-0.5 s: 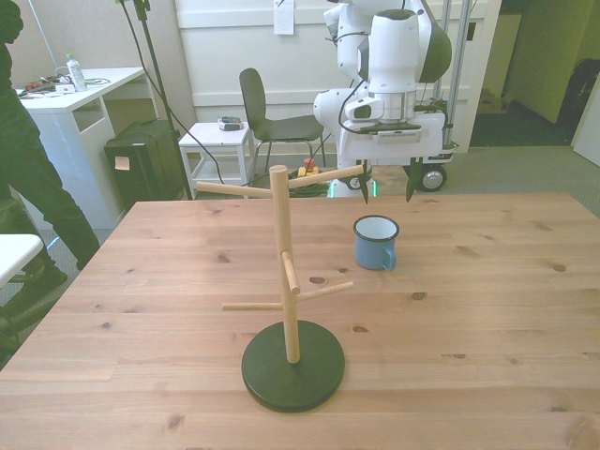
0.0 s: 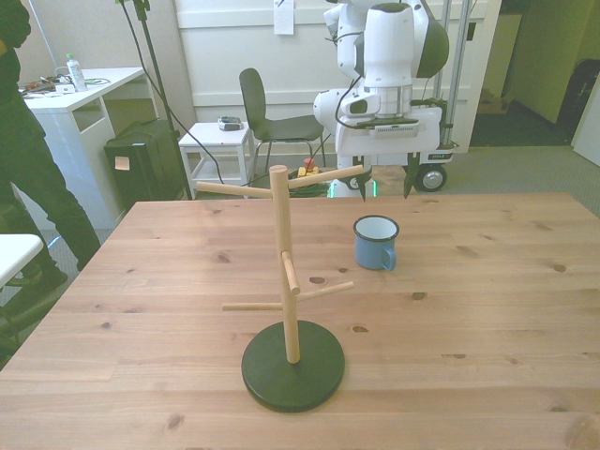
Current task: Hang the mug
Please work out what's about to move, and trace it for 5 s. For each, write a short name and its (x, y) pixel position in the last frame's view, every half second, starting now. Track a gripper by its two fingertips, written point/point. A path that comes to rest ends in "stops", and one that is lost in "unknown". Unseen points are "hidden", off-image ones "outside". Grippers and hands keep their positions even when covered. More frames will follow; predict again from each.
blue enamel mug: (376, 243) (376, 243) (376, 243) (376, 243) (376, 243) (376, 242) (372, 232) (364, 193) (356, 154) (351, 148) (351, 146)
robot gripper: (365, 201)/(405, 199) (371, 216)/(413, 215) (378, 232)/(420, 230) (378, 240)/(420, 240) (385, 240)/(410, 240) (390, 240)/(401, 241) (391, 234)/(395, 235) (384, 193)/(390, 195) (378, 152)/(384, 155) (377, 146)/(385, 149) (378, 145)/(387, 149)

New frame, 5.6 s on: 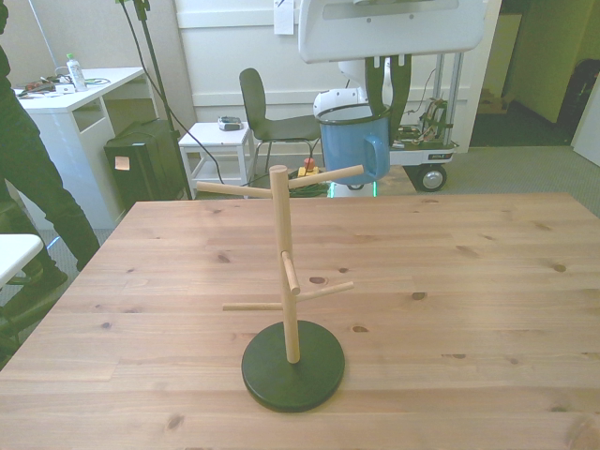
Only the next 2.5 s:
blue enamel mug: (354, 144) (347, 140) (311, 139) (303, 157) (315, 190) (327, 223)
robot gripper: (382, 143)/(390, 147) (376, 139)/(385, 143) (339, 139)/(348, 142) (323, 141)/(337, 142) (315, 134)/(346, 132) (308, 127)/(355, 122)

